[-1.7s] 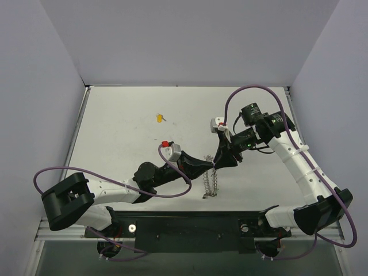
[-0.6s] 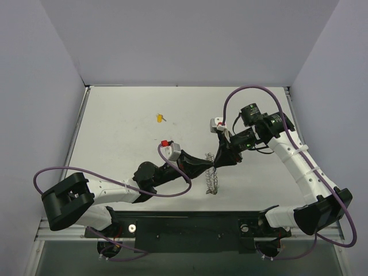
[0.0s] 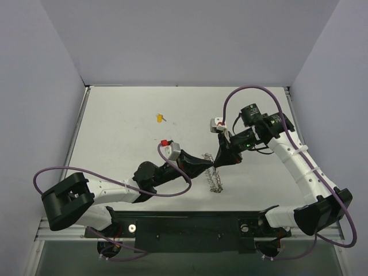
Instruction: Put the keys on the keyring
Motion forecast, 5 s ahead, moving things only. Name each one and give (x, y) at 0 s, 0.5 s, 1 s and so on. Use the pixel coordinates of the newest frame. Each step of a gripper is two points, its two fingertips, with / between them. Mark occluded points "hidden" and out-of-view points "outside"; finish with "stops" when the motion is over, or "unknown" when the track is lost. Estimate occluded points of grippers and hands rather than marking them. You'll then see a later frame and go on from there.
large metal keyring with attached keys: (213, 173) (219, 172) (222, 172) (223, 174) (224, 173) (224, 174) (224, 174) (224, 173) (220, 174) (209, 174) (205, 162)
robot's left gripper: (213, 163)/(213, 163) (200, 151)/(205, 163) (208, 158)/(212, 168) (218, 156)/(221, 163) (224, 160)/(225, 164) (226, 162)/(227, 164) (226, 161)/(227, 164) (226, 162)/(227, 165) (226, 163)/(226, 163) (211, 162)/(211, 162) (203, 149)/(203, 149)
robot's right gripper: (214, 166)/(214, 164) (220, 165)/(220, 164) (227, 164)/(227, 163) (228, 165)/(228, 163) (228, 165)/(228, 163) (228, 165)/(228, 164) (228, 166)/(228, 164) (228, 166)/(228, 164) (228, 166)/(228, 164) (228, 161)/(228, 153) (218, 150)/(219, 143)

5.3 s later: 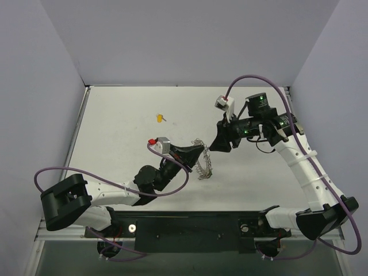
large metal keyring with attached keys: (203, 159) (206, 156) (209, 157) (208, 158) (205, 159) (205, 159) (205, 157) (204, 166) (204, 175) (208, 175) (208, 176)
robot's left gripper: (203, 146)/(203, 146) (205, 144)/(205, 144) (206, 145)/(206, 145) (207, 145)/(207, 145) (207, 145)/(207, 145) (206, 144)/(206, 144) (205, 145)/(205, 145) (206, 152)/(206, 152) (205, 163)/(205, 163) (207, 166)/(207, 166) (208, 166)/(208, 166)
robot's right gripper: (210, 148)/(214, 142) (209, 148)/(212, 144) (212, 144)/(215, 141) (210, 146)/(212, 143) (211, 146)/(212, 145) (209, 149)/(210, 148) (211, 152)/(213, 148) (217, 156)/(218, 148) (222, 175)/(217, 161) (218, 176)/(212, 165) (218, 178)/(212, 168)

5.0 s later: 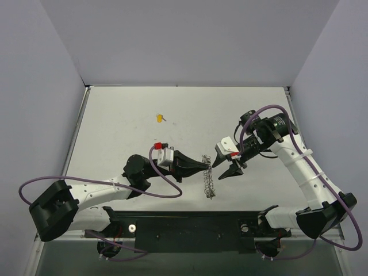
large metal keyring with attached keys: (208, 176) (206, 178) (206, 174) (206, 173) (205, 173) (205, 175) (206, 176) (207, 177) (204, 171) (210, 154) (230, 147)
robot's left gripper: (208, 166)/(208, 166) (209, 166)/(209, 166) (209, 163)/(209, 163) (210, 163)/(210, 163) (211, 163)/(211, 163) (210, 163)/(210, 163) (208, 165)/(208, 165) (207, 165)/(207, 165) (204, 162)/(204, 162) (209, 141)/(209, 141) (229, 134)/(229, 134)
robot's right gripper: (218, 178)/(212, 168) (217, 180)/(210, 169) (216, 181)/(212, 173) (215, 179)/(211, 171) (213, 175)/(211, 167) (211, 170)/(211, 169) (213, 169)/(213, 167) (216, 171)/(215, 164) (226, 166)/(227, 157) (236, 163)/(240, 157) (241, 158)/(246, 153)

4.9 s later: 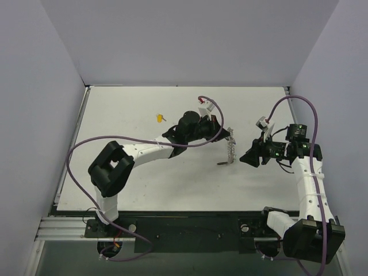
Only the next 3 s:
large metal keyring with attached keys: (231, 146) (226, 149) (238, 140) (247, 131) stops
robot's left gripper: (229, 134)/(229, 134) (210, 145)/(210, 145) (227, 133)/(227, 133) (227, 128)/(237, 128) (195, 110)/(209, 116) (139, 127)/(152, 130) (136, 134)/(149, 139)
robot's right gripper: (241, 159)/(246, 153) (242, 158)/(248, 153) (245, 157)/(251, 153) (253, 154)/(260, 151) (257, 153)/(264, 150) (263, 146)/(273, 144) (271, 140)/(287, 143)

